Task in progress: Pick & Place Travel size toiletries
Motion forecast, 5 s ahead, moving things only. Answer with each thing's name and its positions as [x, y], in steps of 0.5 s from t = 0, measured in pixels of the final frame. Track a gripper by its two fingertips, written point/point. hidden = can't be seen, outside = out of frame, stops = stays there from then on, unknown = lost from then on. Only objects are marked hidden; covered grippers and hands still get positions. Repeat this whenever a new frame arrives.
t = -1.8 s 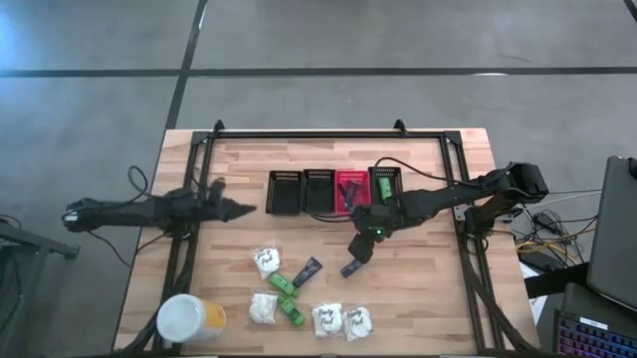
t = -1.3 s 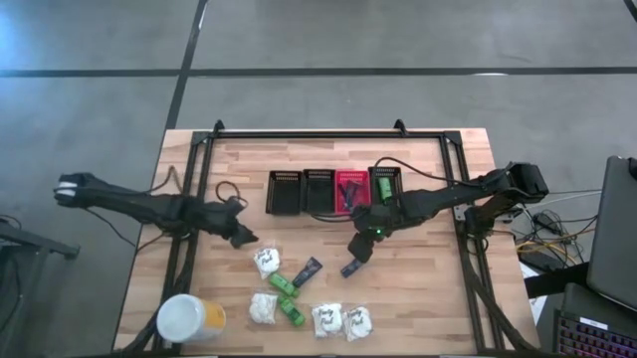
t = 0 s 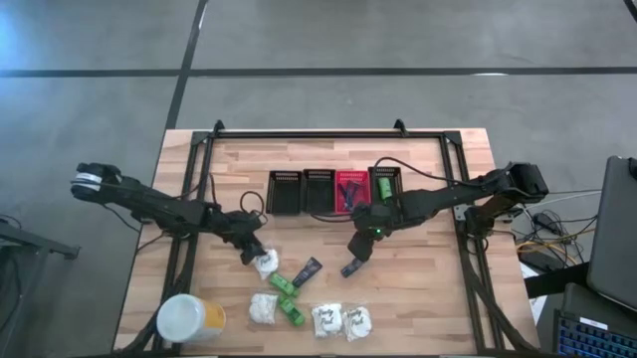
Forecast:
white face pack sachet: [266, 262] [277, 254] [280, 185] [285, 179] [289, 179] [289, 179] [287, 178] [286, 179] [284, 179] hidden hidden
robot's left gripper: [266, 247]/[267, 253] [274, 241]/[274, 242] [272, 178]/[272, 178] [282, 173]/[282, 173] [289, 170]/[289, 170] [287, 169]/[287, 169] [283, 164]/[283, 164] [289, 167]/[289, 168] [288, 160]/[288, 170] [289, 184]/[291, 197] [265, 248]/[264, 261]
robot's right gripper: [353, 242]/[358, 235] [353, 242]/[358, 234] [352, 230]/[357, 223] [362, 211]/[367, 206] [370, 211]/[377, 206] [368, 211]/[375, 206] [369, 210]/[375, 206] [369, 212]/[376, 206] [370, 212]/[377, 206] [371, 214]/[377, 209] [369, 228]/[376, 221]

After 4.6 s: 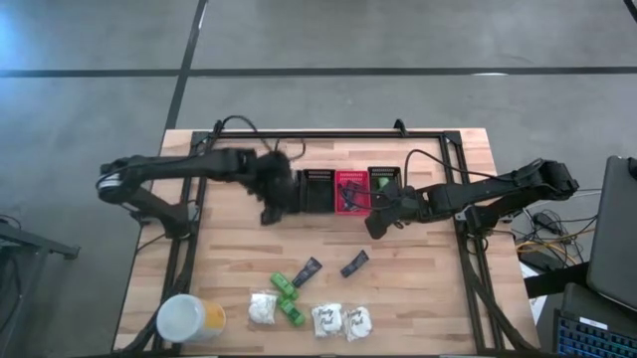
robot's left gripper: [286, 198]/[286, 210] [263, 261]/[262, 273] [258, 277]/[256, 290] [259, 284]/[258, 294] [260, 288]/[258, 297] [258, 293]/[257, 296] [261, 293]/[261, 293] [263, 265]/[263, 265] [260, 275]/[264, 284] [269, 283]/[279, 295] [266, 296]/[277, 307]
robot's right gripper: [370, 214]/[377, 209] [368, 232]/[376, 226] [359, 252]/[365, 247] [358, 260]/[365, 254] [360, 266]/[367, 260] [365, 278]/[372, 272] [365, 278]/[372, 273] [347, 275]/[353, 269] [345, 266]/[351, 261] [356, 258]/[366, 252] [359, 263]/[367, 252]

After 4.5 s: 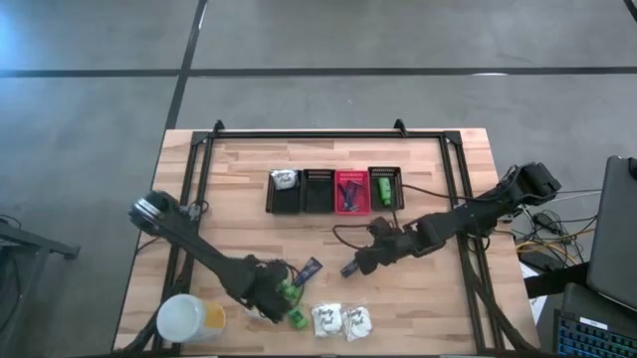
white face pack sachet: [257, 303] [255, 303] [253, 303] [251, 303] [272, 281] [280, 273] [293, 275] [294, 248] [299, 257] [304, 266] [309, 274]
robot's left gripper: [269, 283]/[279, 295] [266, 296]/[277, 307] [262, 290]/[273, 302] [263, 293]/[265, 296] [275, 276]/[276, 277] [284, 266]/[284, 267] [288, 266]/[288, 266] [289, 240]/[289, 240] [296, 252]/[295, 252] [304, 259]/[304, 259] [308, 263]/[307, 264]
robot's right gripper: [356, 258]/[366, 252] [359, 263]/[367, 252] [360, 264]/[366, 253] [360, 264]/[366, 252] [355, 259]/[361, 248] [344, 256]/[341, 239] [336, 258]/[333, 237] [339, 257]/[338, 238] [335, 261]/[331, 241] [329, 263]/[323, 245] [326, 262]/[322, 246]

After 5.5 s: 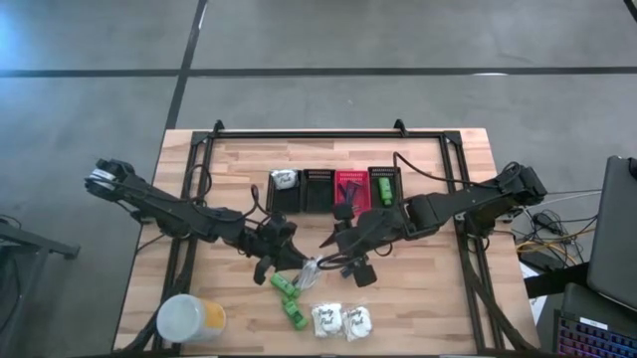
white face pack sachet: [309, 273] [310, 271] [325, 254] [325, 252] [324, 251] [323, 249] [322, 249] [321, 247] [319, 245] [315, 243] [308, 238]
robot's left gripper: [309, 260]/[309, 260] [311, 257]/[311, 258] [312, 250]/[312, 257] [309, 233]/[314, 245] [318, 247]/[324, 264] [311, 231]/[319, 249] [309, 225]/[316, 243] [311, 225]/[318, 244] [314, 224]/[321, 243] [315, 229]/[319, 243] [310, 235]/[310, 236]
robot's right gripper: [326, 261]/[322, 248] [326, 255]/[326, 255] [339, 243]/[339, 243] [342, 247]/[342, 247] [335, 242]/[335, 242] [339, 243]/[339, 243] [338, 243]/[338, 243] [336, 240]/[336, 240] [333, 242]/[333, 242] [330, 242]/[330, 242] [328, 242]/[328, 241]

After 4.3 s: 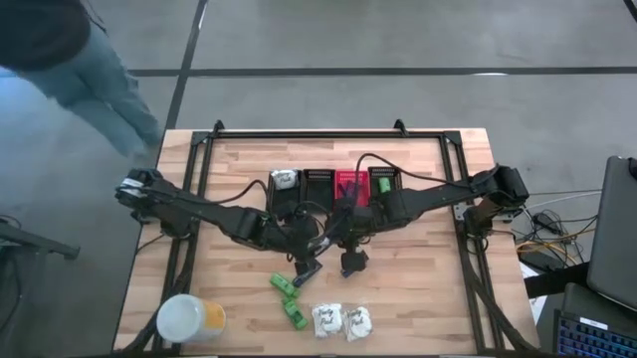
white face pack sachet: [317, 245] [310, 240] [303, 235] [299, 221] [296, 203] [293, 184] [287, 184] stops
robot's left gripper: [315, 225]/[322, 244] [311, 234]/[312, 237] [304, 234]/[304, 236] [280, 208]/[281, 209] [282, 182]/[282, 183] [286, 183]/[286, 184] [284, 185]/[284, 186] [279, 175]/[282, 182] [274, 174]/[278, 181] [267, 160]/[273, 174] [282, 173]/[289, 188]
robot's right gripper: [331, 242]/[331, 242] [328, 242]/[328, 242] [330, 241]/[330, 232] [369, 217]/[373, 204] [379, 214]/[382, 204] [373, 208]/[379, 199] stops

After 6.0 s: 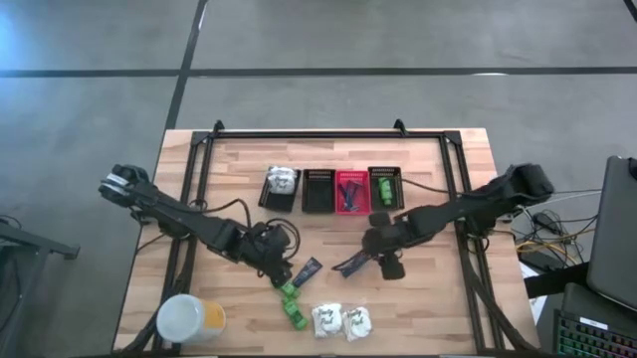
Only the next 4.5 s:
dark blue tube: [354, 264] [354, 264] [353, 265] [344, 261] [336, 234] [331, 232] stops
robot's left gripper: [286, 251]/[294, 264] [284, 253]/[291, 266] [282, 252]/[290, 266] [283, 249]/[291, 263] [295, 236]/[301, 252] [311, 221]/[316, 239] [313, 219]/[319, 237] stops
robot's right gripper: [374, 259]/[371, 247] [365, 263]/[360, 249] [365, 261]/[363, 255] [359, 258]/[359, 258] [352, 236]/[352, 236] [346, 231]/[346, 231] stops

